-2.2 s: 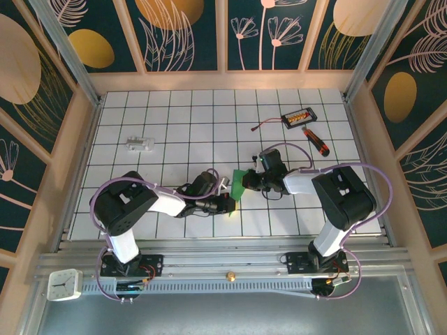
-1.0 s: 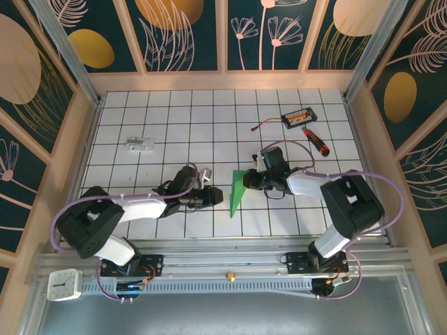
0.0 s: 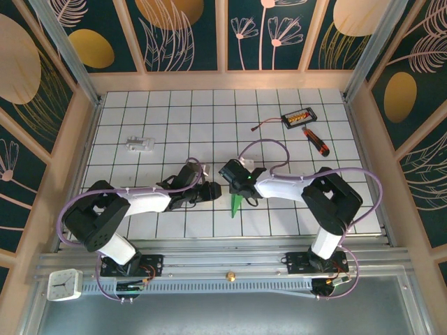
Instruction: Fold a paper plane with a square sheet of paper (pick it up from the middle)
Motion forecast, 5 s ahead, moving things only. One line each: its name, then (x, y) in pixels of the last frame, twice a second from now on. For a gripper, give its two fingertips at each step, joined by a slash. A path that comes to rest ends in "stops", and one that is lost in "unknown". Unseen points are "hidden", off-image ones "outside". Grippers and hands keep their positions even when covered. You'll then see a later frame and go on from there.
green paper plane: (237, 188) (243, 190) (226, 177) (232, 190) (246, 193) (245, 193) (244, 193) (243, 193) (241, 189) (239, 185) (236, 183)
robot's left gripper: (212, 192)/(220, 191) (213, 192)/(220, 191) (204, 182)/(213, 180) (210, 182)/(216, 179) (217, 189)/(224, 185) (233, 191)/(239, 188) (231, 193)/(237, 191) (230, 195)/(236, 192) (237, 191)/(237, 191) (229, 184)/(230, 184) (223, 182)/(223, 182)
robot's right gripper: (236, 185)/(249, 185) (247, 185)/(248, 185) (233, 171)/(233, 171) (239, 187)/(239, 187) (254, 191)/(254, 191) (252, 190)/(252, 190) (252, 190)/(252, 190) (253, 191)/(253, 191) (253, 191)/(253, 191) (255, 185)/(255, 186) (249, 182)/(249, 183)

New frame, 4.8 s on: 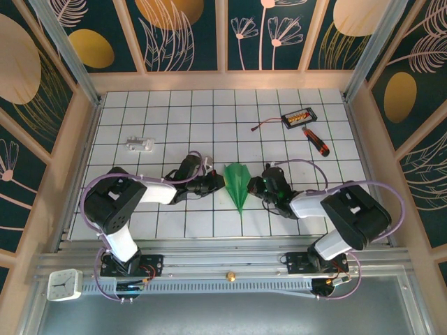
green paper plane: (237, 183) (234, 184) (230, 185) (227, 186) (233, 186) (237, 186) (238, 187) (237, 185) (235, 185) stops
robot's left gripper: (225, 183)/(225, 183) (221, 184)/(222, 183) (217, 182)/(224, 179) (210, 179)/(219, 176) (204, 185)/(213, 182) (217, 191)/(225, 187) (227, 187)/(231, 185) (227, 185)/(227, 185) (223, 182)/(223, 182) (222, 185)/(224, 184) (217, 182)/(225, 179)
robot's right gripper: (250, 183)/(250, 183) (246, 181)/(247, 182) (247, 176)/(255, 178) (231, 179)/(242, 179) (231, 178)/(232, 178) (245, 182)/(245, 182) (244, 182)/(244, 182) (247, 181)/(247, 182) stops

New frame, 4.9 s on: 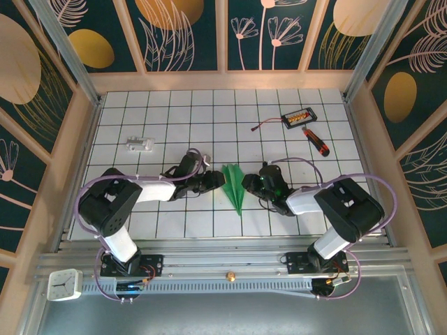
robot's left gripper: (218, 183)/(224, 181) (215, 178)/(224, 175) (204, 169)/(213, 167) (211, 183)/(216, 181) (220, 190)/(226, 187) (224, 189)/(225, 189) (225, 187)/(225, 187) (225, 188)/(225, 188) (222, 192)/(222, 192) (230, 187)/(230, 187) (226, 187)/(230, 185)
robot's right gripper: (245, 180)/(249, 182) (250, 176)/(255, 179) (234, 175)/(240, 175) (235, 182)/(237, 182) (241, 185)/(242, 186) (241, 185)/(243, 185) (230, 177)/(238, 177) (234, 173)/(241, 173) (239, 177)/(246, 177) (246, 164)/(254, 165) (251, 168)/(260, 169)

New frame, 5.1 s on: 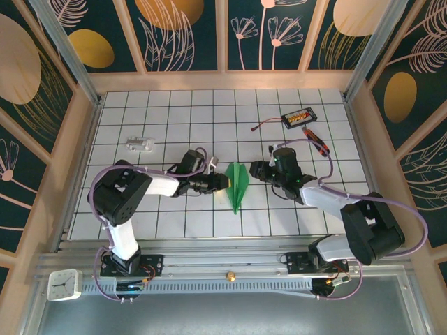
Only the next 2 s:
robot's left gripper: (225, 187)/(230, 185) (200, 167)/(214, 166) (133, 150)/(158, 146) (118, 155)/(143, 150) (116, 157)/(141, 151)
robot's right gripper: (252, 167)/(260, 169) (278, 155)/(293, 159) (309, 155)/(332, 164) (313, 153)/(336, 161) (306, 150)/(330, 156)

